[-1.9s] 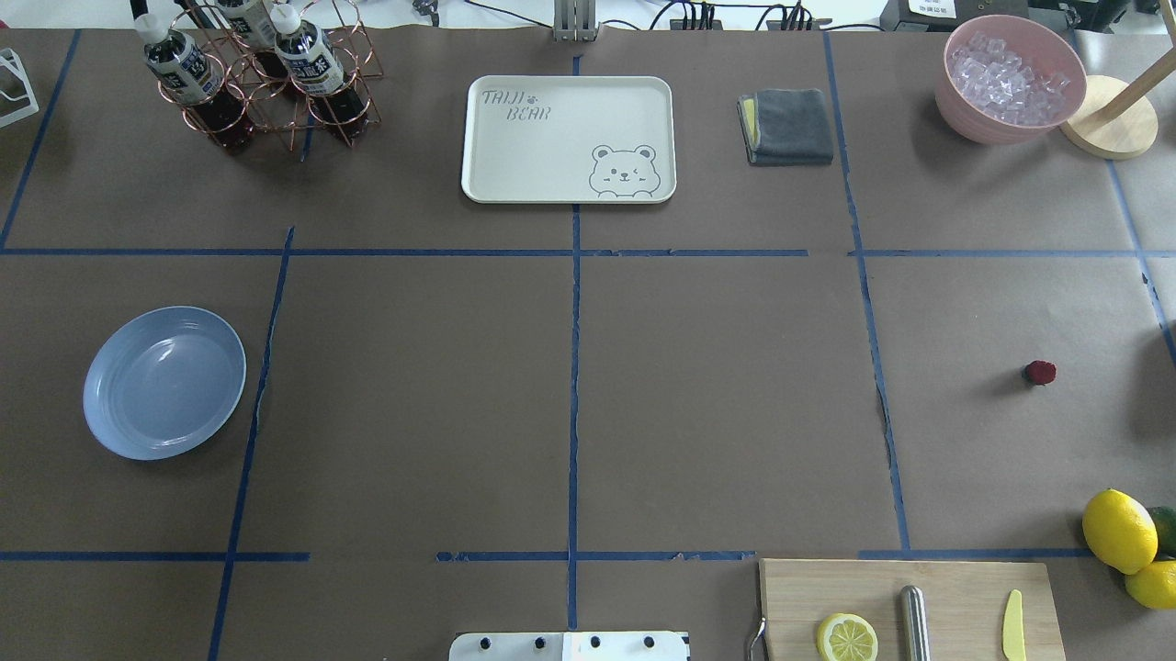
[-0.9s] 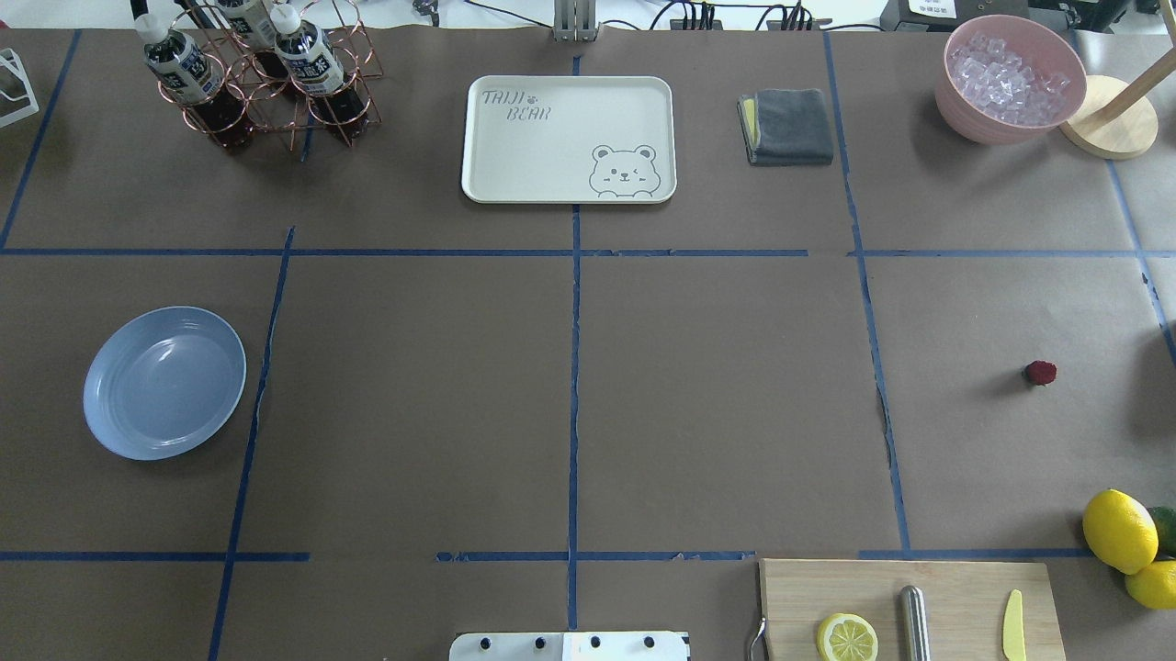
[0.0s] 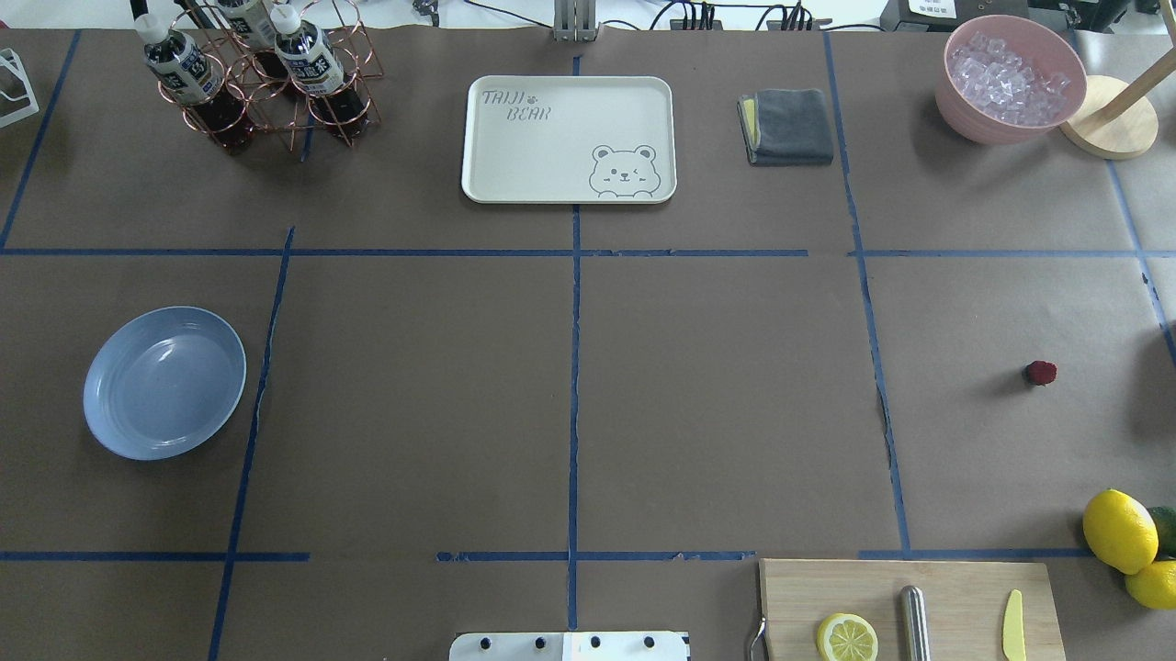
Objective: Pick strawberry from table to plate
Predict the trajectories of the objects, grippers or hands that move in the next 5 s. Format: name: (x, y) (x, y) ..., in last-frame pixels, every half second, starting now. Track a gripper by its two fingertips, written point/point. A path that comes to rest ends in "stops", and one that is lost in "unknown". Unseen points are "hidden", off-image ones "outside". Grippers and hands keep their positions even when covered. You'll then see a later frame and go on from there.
blue plate: (165, 382) (165, 382) (165, 382) (189, 376) (256, 360) (324, 344) (443, 365) (563, 387) (573, 393) stops
robot's left gripper: outside (13, 361)/(62, 372) (51, 371)/(94, 381) (87, 377)/(113, 385) (115, 371)/(117, 372) (248, 350)/(251, 349) (460, 393)/(464, 392) (497, 403)/(500, 402) (499, 407)/(502, 406) (497, 409)/(515, 405) (484, 404)/(531, 392)
robot's right gripper: outside outside outside outside outside outside outside outside outside (1149, 320)/outside (1064, 362)/(1124, 354)

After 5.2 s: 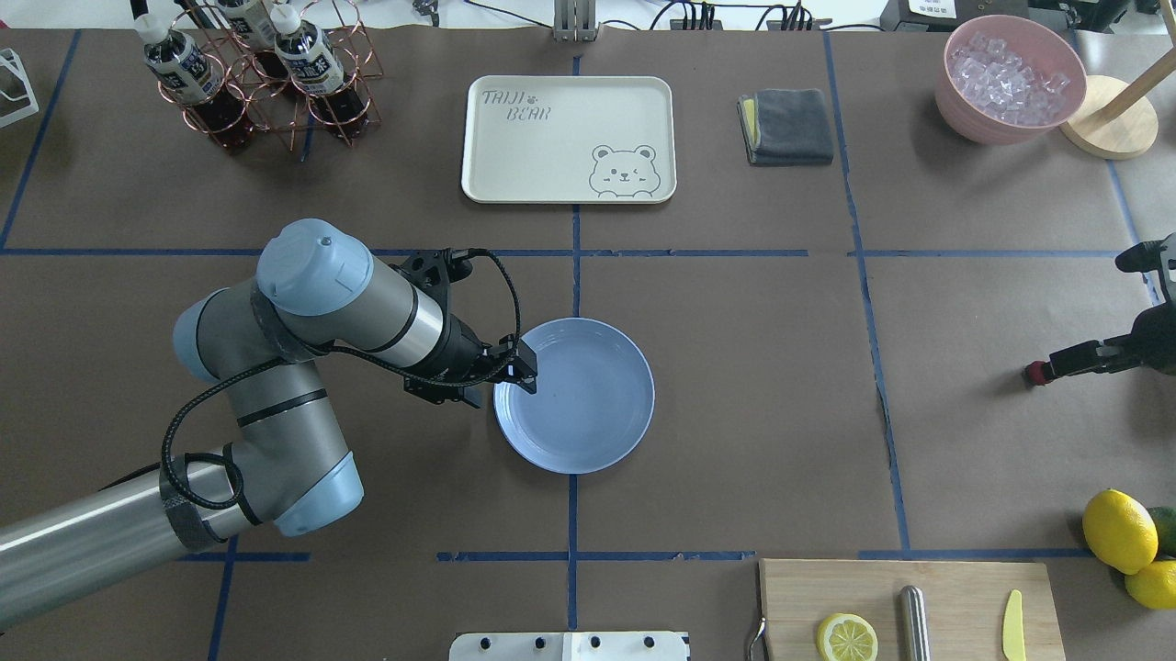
red strawberry: (1040, 373) hidden hidden (1039, 372) (1024, 360) (865, 342) (681, 362) (567, 381) hidden hidden hidden
robot's left gripper: (482, 399)/(531, 387) (479, 394)/(529, 381) (474, 396)/(524, 383) (473, 396)/(524, 384) (474, 395)/(524, 383) (427, 378)/(478, 364) (345, 362)/(396, 348) (315, 360)/(366, 346) stops
robot's right gripper: (1045, 372)/(1104, 365) (1015, 384)/(1073, 377) (1007, 378)/(1056, 371) (1017, 373)/(1052, 369) (1011, 364)/(1032, 361) (861, 329)/(881, 333) (659, 358)/(681, 365) (550, 374)/(572, 383) (558, 388)/(580, 397) (564, 389)/(586, 398) (556, 380)/(600, 397)

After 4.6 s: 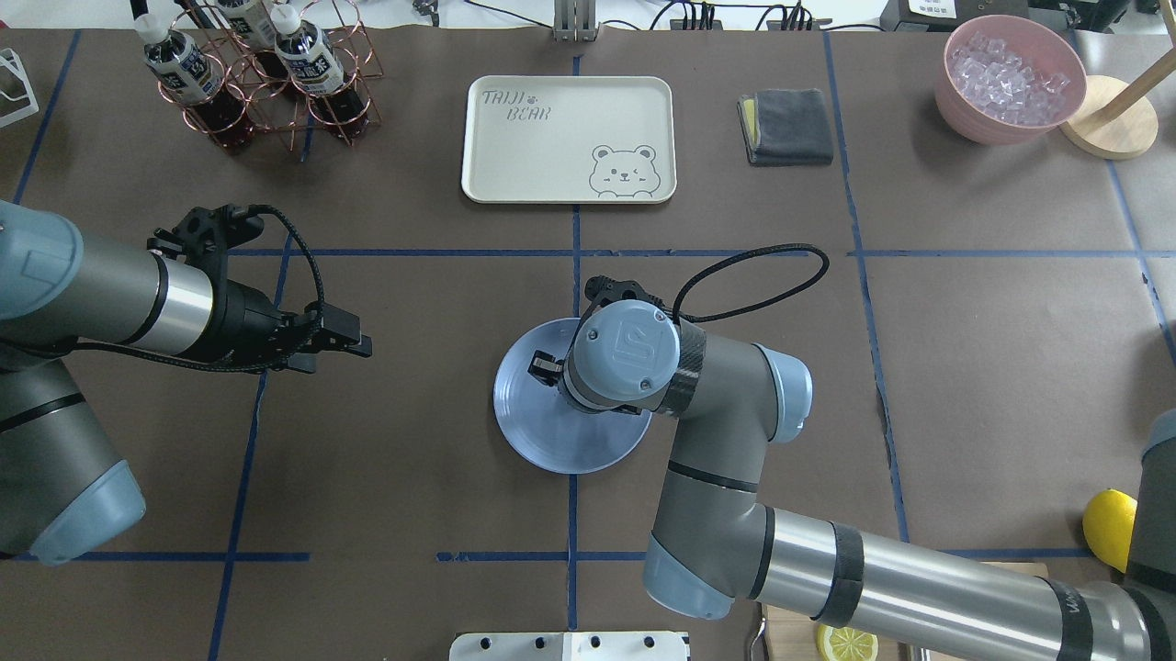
robot's left gripper: (316, 362)/(367, 348) (316, 363)/(368, 349) (293, 367)/(344, 354) (222, 356)/(274, 353) (89, 324)/(144, 334) outside outside outside outside outside outside
robot's right gripper: (564, 389)/(586, 397) (555, 379)/(603, 397) (604, 376)/(672, 399) (763, 376)/(838, 387) (925, 353)/(1001, 353) (1116, 328)/outside outside outside outside outside outside

